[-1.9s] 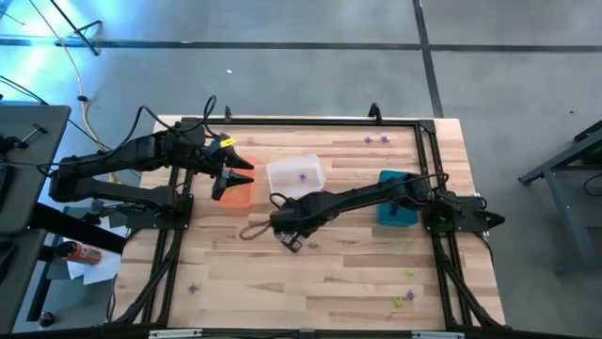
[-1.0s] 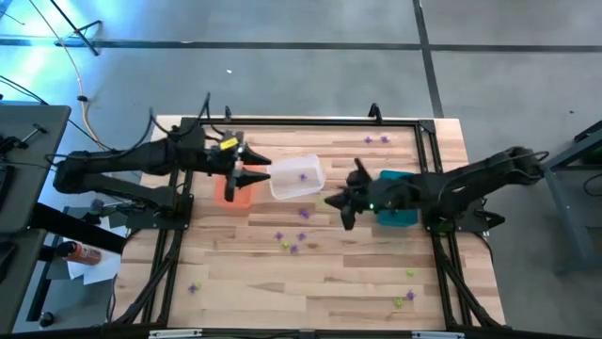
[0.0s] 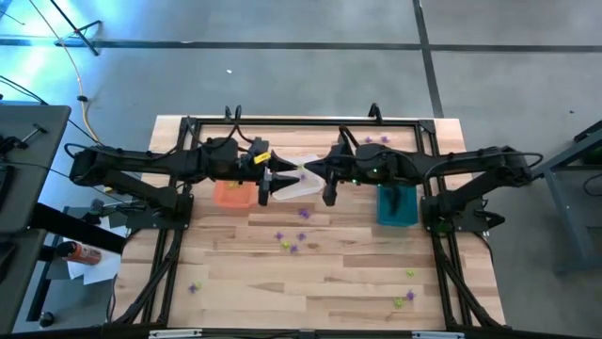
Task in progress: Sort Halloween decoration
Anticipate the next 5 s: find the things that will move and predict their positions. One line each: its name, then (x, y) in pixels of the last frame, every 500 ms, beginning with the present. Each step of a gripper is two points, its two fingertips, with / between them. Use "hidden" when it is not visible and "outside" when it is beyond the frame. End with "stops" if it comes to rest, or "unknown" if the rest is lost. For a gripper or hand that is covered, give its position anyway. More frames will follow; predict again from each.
green toy spider: (300, 167) (298, 166) (299, 164) hidden hidden hidden hidden hidden hidden (242, 176) (238, 176)
robot's left gripper: (298, 168)/(299, 178) (297, 164)/(299, 172) (296, 163)/(297, 163) (240, 151)/(240, 152) (237, 181)/(237, 181) (234, 188)/(235, 189) (231, 183)/(237, 187) (262, 165)/(263, 174) (258, 180)/(257, 190) (251, 203)/(249, 212) (271, 232)/(266, 241)
robot's right gripper: (305, 167)/(305, 167) (303, 165)/(303, 165) (303, 166)/(303, 165) (327, 164)/(334, 153) (326, 162)/(334, 152) (326, 162)/(334, 151) (326, 161)/(334, 151) (316, 182)/(320, 171) stops

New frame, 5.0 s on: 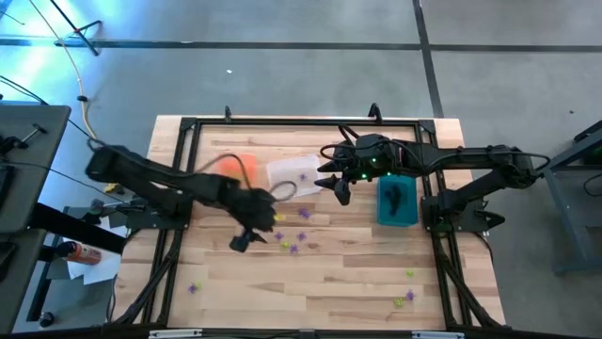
robot's left gripper: (271, 232)/(266, 241) (284, 239)/(277, 247) (283, 242)/(279, 247) (277, 243)/(277, 243) (276, 214)/(276, 214) (254, 173)/(254, 173) (242, 162)/(242, 162) (237, 179)/(237, 179) (237, 183)/(237, 183) (239, 182)/(241, 183) (245, 164)/(251, 170)

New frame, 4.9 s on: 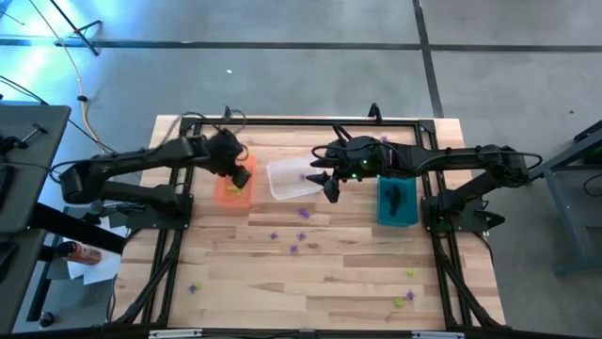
green toy spider: (410, 273) (410, 273) (410, 273) (410, 273) (410, 273) (410, 273) (409, 274) hidden hidden (301, 174) (300, 178)
robot's left gripper: (240, 171)/(247, 176) (239, 143)/(240, 152) (235, 143)/(236, 151) (233, 136)/(234, 143) (237, 137)/(238, 144) (239, 138)/(240, 145) (239, 138)/(240, 145) (239, 138)/(240, 145) (242, 139)/(244, 146) (261, 158)/(260, 171) (283, 161)/(282, 175)
robot's right gripper: (307, 177)/(311, 166) (304, 174)/(308, 164) (367, 250)/(376, 242) (404, 267)/(414, 261) (399, 273)/(409, 267) (398, 275)/(408, 269) (405, 270)/(406, 270) (390, 273)/(390, 273) (332, 245)/(332, 245) (304, 177)/(304, 177) (303, 177)/(303, 177)

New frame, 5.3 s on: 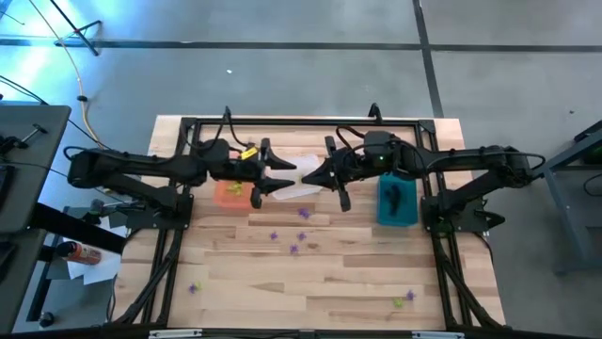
green toy spider: (300, 181) (300, 180) (299, 179) (292, 173) hidden hidden hidden hidden hidden hidden (243, 177)
robot's left gripper: (297, 169)/(295, 182) (304, 175)/(301, 188) (303, 179)/(302, 180) (283, 169)/(283, 169) (244, 162)/(244, 162) (243, 179)/(243, 179) (243, 186)/(243, 186) (243, 181)/(244, 185) (246, 169)/(250, 178) (246, 164)/(248, 173) (248, 173)/(248, 184)
robot's right gripper: (303, 180)/(303, 180) (303, 182)/(303, 182) (302, 181)/(302, 181) (319, 163)/(320, 157) (329, 162)/(334, 152) (322, 168)/(327, 159) (321, 168)/(326, 160) (321, 168)/(326, 160) (320, 169)/(325, 160) (320, 184)/(322, 174) (322, 217)/(324, 208)

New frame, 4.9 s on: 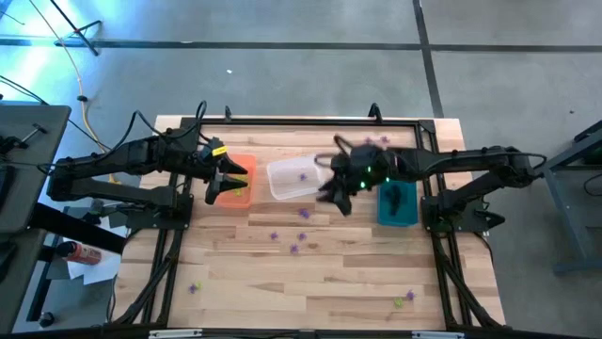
green toy spider: (398, 302) (398, 302) (398, 302) hidden hidden hidden (369, 294) hidden hidden hidden hidden
robot's right gripper: (317, 200)/(319, 191) (357, 284)/(365, 277) (397, 312)/(407, 305) (398, 314)/(408, 308) (397, 308)/(405, 303) (399, 299)/(399, 299) (379, 294)/(380, 292) (375, 294)/(374, 286) (375, 299)/(373, 291) (371, 293)/(370, 288) (368, 291)/(367, 286)

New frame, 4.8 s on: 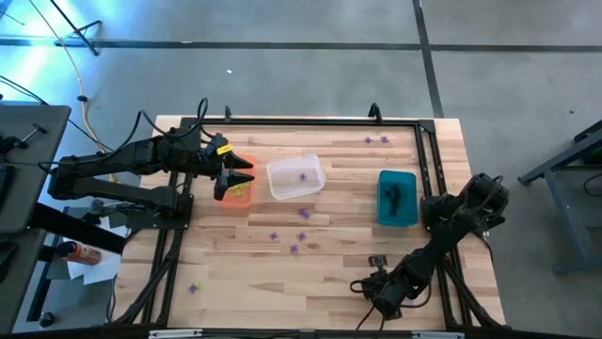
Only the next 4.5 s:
robot's left gripper: (253, 167)/(254, 177) (253, 167)/(254, 177) (253, 167)/(254, 177) (253, 167)/(254, 177) (253, 165)/(254, 177) (271, 160)/(272, 173) (291, 167)/(290, 181) (303, 179)/(301, 193) (305, 184)/(302, 199) (309, 188)/(307, 198)
robot's right gripper: (369, 291)/(368, 286) (367, 288)/(367, 286) (374, 276)/(374, 276) (391, 241)/(391, 241) (351, 223)/(351, 223) (314, 192)/(314, 192) (303, 184)/(303, 184) (305, 187)/(305, 187) (306, 188)/(306, 188) (303, 192)/(303, 192)

